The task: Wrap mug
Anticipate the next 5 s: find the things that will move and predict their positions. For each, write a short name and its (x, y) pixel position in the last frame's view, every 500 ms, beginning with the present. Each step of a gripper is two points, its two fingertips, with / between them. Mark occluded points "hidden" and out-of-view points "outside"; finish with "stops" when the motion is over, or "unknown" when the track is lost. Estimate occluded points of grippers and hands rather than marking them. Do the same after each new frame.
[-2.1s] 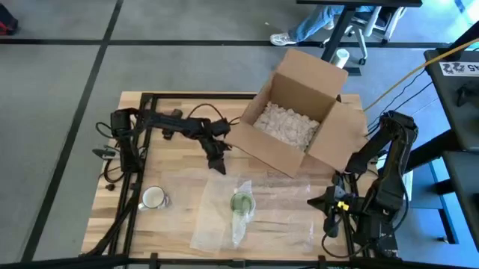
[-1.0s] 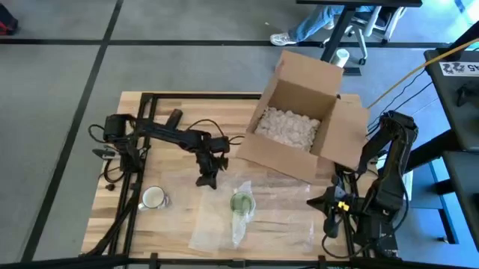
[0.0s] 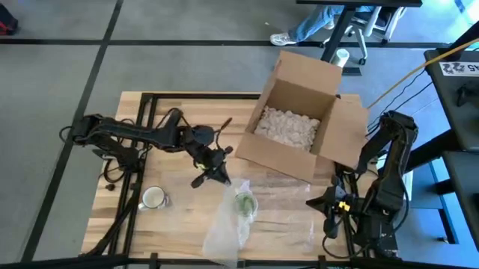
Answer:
bubble wrap sheet: (231, 221) (232, 214) (233, 211) (232, 211) (232, 211) (233, 212) (234, 212) stops
cardboard box with packing peanuts: (302, 117) (302, 117) (302, 117) (302, 117) (298, 116) (294, 114) (292, 112) stops
left gripper: (229, 185)/(231, 184) (239, 178)/(241, 176) (243, 176)/(245, 174) (243, 177)/(245, 175) (243, 177)/(245, 175) (238, 178)/(240, 176) (226, 180)/(227, 177) (213, 181)/(214, 179) (217, 194)/(218, 191) (225, 195)/(225, 192) (229, 196)/(230, 193)
right gripper: (306, 201)/(306, 203) (306, 203)/(306, 205) (287, 205)/(287, 207) (256, 208)/(256, 210) (240, 204)/(241, 208) (236, 198)/(237, 204) stops

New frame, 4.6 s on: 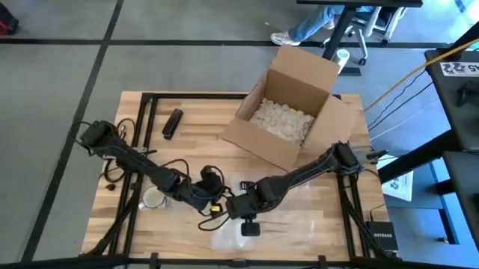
left gripper: (226, 194)/(227, 191) (230, 196)/(230, 193) (233, 199)/(234, 196) (235, 200)/(236, 197) (234, 200)/(235, 197) (233, 200)/(234, 197) (233, 201)/(234, 198) (233, 201)/(234, 199) (234, 202)/(235, 199) (236, 202)/(236, 199) (231, 209)/(231, 206)

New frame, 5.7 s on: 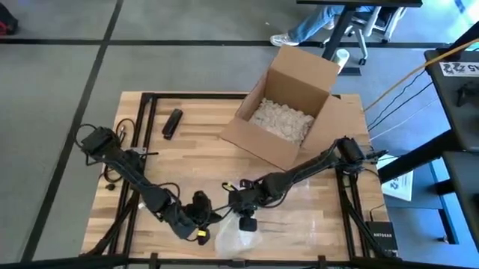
left gripper: (222, 220)/(222, 217) (232, 222)/(232, 220) (236, 208)/(236, 205) (237, 208)/(237, 205) (236, 207)/(236, 205) (236, 207)/(236, 204) (235, 206)/(235, 204) (225, 213)/(225, 211) (234, 223)/(234, 220) (239, 214)/(239, 211) (239, 214)/(239, 211)
right gripper: (237, 200)/(238, 204) (236, 199)/(237, 203) (237, 197)/(238, 202) (242, 208)/(242, 211) (239, 206)/(240, 209) (237, 203)/(238, 207) (235, 201)/(237, 205) (235, 200)/(237, 204) (234, 199)/(236, 203) (236, 200)/(237, 204) (237, 208)/(239, 212)

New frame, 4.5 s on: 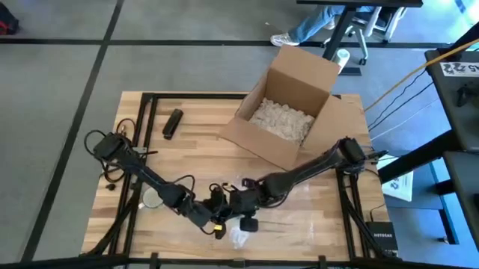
left gripper: (239, 214)/(239, 211) (239, 214)/(239, 211) (236, 214)/(236, 211) (233, 214)/(233, 211) (233, 210)/(233, 207) (233, 216)/(233, 213) (218, 209)/(218, 207) (211, 205)/(211, 202) (207, 203)/(207, 200) stops

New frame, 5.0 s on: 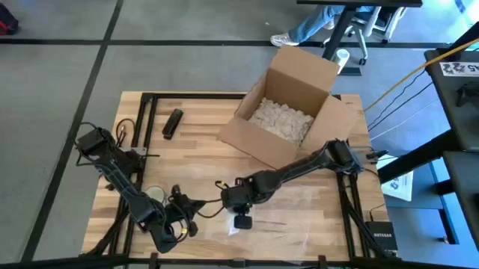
left gripper: (207, 203)/(207, 201) (207, 203)/(207, 200) (207, 203)/(207, 200) (205, 204)/(205, 202) (203, 203)/(203, 201) (208, 200)/(208, 198) (216, 191)/(216, 189) (216, 182)/(216, 180) (217, 181)/(217, 178) (215, 183)/(215, 181) (214, 187)/(214, 185)
right gripper: (232, 197)/(234, 202) (232, 197)/(234, 201) (234, 196)/(236, 200) (246, 197)/(247, 201) (263, 204)/(263, 207) (281, 214)/(281, 216) (276, 207)/(276, 209) (262, 189)/(263, 195) (247, 185)/(252, 200) (240, 191)/(247, 207) (240, 197)/(246, 210)

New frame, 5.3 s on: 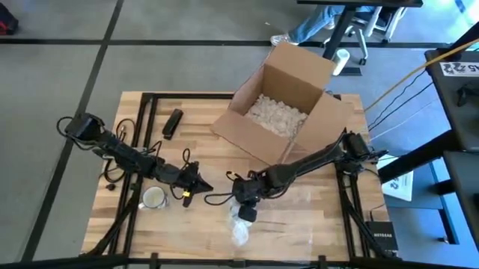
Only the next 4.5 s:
green mug: (241, 211) (237, 220) (234, 214) (250, 159) (270, 120) (274, 101) hidden hidden hidden (274, 109)
bubble wrap sheet: (240, 214) (237, 223) (238, 213) (255, 159) (275, 120) (275, 99) (274, 105) (272, 109) stops
left gripper: (213, 190)/(213, 188) (213, 191)/(213, 189) (213, 191)/(213, 189) (213, 191)/(213, 189) (213, 191)/(213, 189) (213, 191)/(213, 189) (216, 178)/(216, 176) (219, 167)/(219, 165) stops
right gripper: (240, 201)/(245, 212) (238, 209)/(242, 220) (242, 207)/(244, 219) (264, 151)/(262, 163) (290, 114)/(284, 126) (285, 89)/(280, 100) (281, 94)/(276, 105) (278, 97)/(273, 110) (281, 93)/(272, 113) (284, 93)/(274, 113)

